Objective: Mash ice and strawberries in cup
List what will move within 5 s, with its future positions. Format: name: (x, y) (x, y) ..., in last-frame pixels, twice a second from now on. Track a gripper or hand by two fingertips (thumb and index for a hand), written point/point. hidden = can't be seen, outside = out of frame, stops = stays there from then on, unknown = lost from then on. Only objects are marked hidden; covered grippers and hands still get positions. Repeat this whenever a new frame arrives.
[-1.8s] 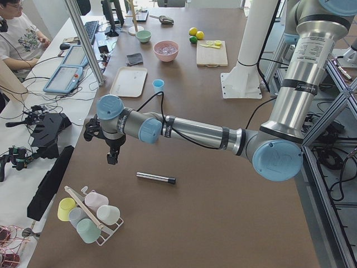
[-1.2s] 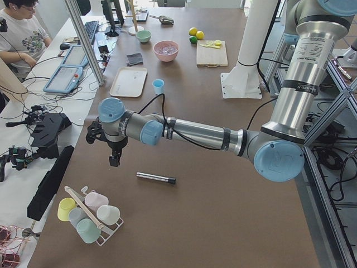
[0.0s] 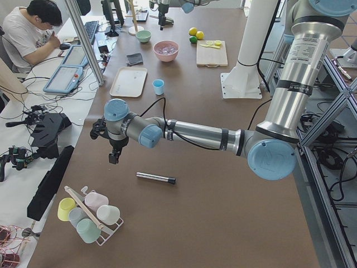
hand on the left: (57, 40)/(59, 44) (58, 39)/(60, 43) (58, 39)/(60, 42) (60, 40)/(63, 41) (61, 41)/(66, 40) stops
robot's right gripper: (160, 30)/(158, 25) (164, 44)/(161, 38) (165, 49)/(162, 43) (165, 50)/(160, 44) (165, 52)/(159, 46) (166, 52)/(160, 46) (167, 53)/(162, 48) (166, 54)/(162, 49) stops

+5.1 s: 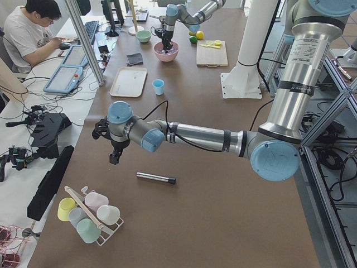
clear ice cube: (165, 53) (165, 53) (165, 53) (165, 53) (164, 53) (163, 53) (162, 58) (161, 63) (160, 68) (160, 74) (160, 80)
robot's right gripper: (165, 53)/(163, 51) (165, 53)/(161, 48) (164, 54)/(160, 49) (164, 54)/(160, 50) (163, 54)/(161, 52) (162, 53)/(161, 52) (160, 49)/(159, 48) (157, 58)/(156, 56) (159, 70)/(159, 68) (159, 77)/(159, 75) (158, 80)/(158, 78)

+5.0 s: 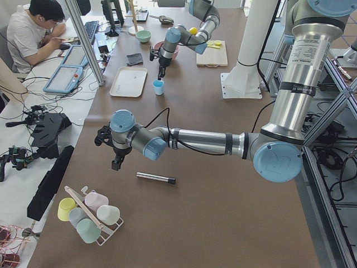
robot's right gripper: (158, 80)/(158, 78) (158, 81)/(158, 79) (157, 81)/(157, 79) (156, 82)/(156, 76) (152, 68)/(152, 62) (160, 52)/(158, 46) (166, 47)/(163, 41) (167, 48)/(164, 42) (166, 50)/(163, 45) (167, 52)/(165, 47) (167, 52)/(165, 48)

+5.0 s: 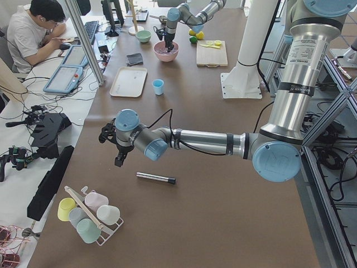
clear ice cube: (168, 51) (166, 50) (164, 48) (161, 58) (159, 69) (160, 73) (161, 78) (161, 81) (160, 82) hidden hidden
robot's right gripper: (168, 52)/(165, 48) (167, 52)/(166, 50) (164, 50)/(163, 48) (157, 56)/(157, 54) (157, 70)/(157, 67) (161, 78)/(161, 76) (161, 81)/(161, 78) (160, 81)/(160, 79) (159, 82)/(159, 80) (158, 82)/(158, 80) (156, 82)/(157, 77)

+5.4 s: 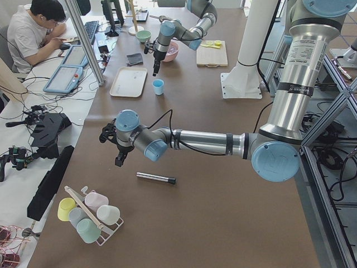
robot's right gripper: (153, 77)/(154, 70) (156, 62)/(155, 55) (162, 53)/(158, 46) (164, 52)/(161, 46) (166, 55)/(162, 49) (167, 57)/(163, 51) (168, 58)/(164, 52) (168, 57)/(164, 53) stops

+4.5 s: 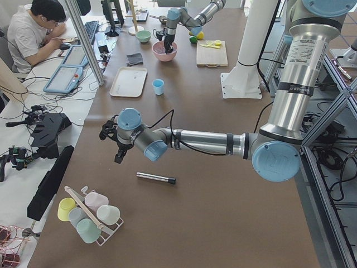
clear ice cube: (166, 54) (164, 52) (161, 51) (158, 56) (157, 67) (157, 73) (157, 77) (158, 79) (158, 82) hidden hidden
robot's left gripper: (120, 160)/(128, 145) (120, 160)/(128, 145) (120, 161)/(128, 145) (121, 161)/(130, 146) (124, 160)/(132, 145) (127, 156)/(135, 141) (128, 154)/(136, 140) (128, 154)/(137, 140) (128, 152)/(137, 138) (129, 144)/(138, 131) (137, 130)/(145, 118)
robot's right gripper: (166, 57)/(165, 55) (166, 56)/(165, 55) (162, 53)/(161, 52) (159, 57)/(158, 55) (157, 70)/(156, 68) (159, 76)/(159, 74) (158, 80)/(158, 77) (158, 81)/(157, 79) (158, 81)/(157, 79) (156, 76)/(156, 69) (155, 39)/(153, 33)

